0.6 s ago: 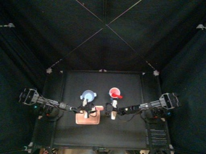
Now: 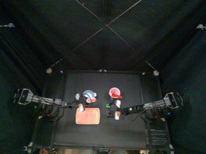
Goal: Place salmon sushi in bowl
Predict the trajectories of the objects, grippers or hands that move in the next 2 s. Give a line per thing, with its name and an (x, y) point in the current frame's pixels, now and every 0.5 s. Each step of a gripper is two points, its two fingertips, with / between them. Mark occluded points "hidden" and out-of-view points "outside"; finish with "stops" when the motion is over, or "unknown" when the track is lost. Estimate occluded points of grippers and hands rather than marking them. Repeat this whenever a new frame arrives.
salmon sushi: (91, 100) (89, 95) (89, 95) (88, 96) (88, 97)
robot's left gripper: (89, 98)/(91, 104) (86, 93)/(89, 98) (87, 94)/(90, 99) stops

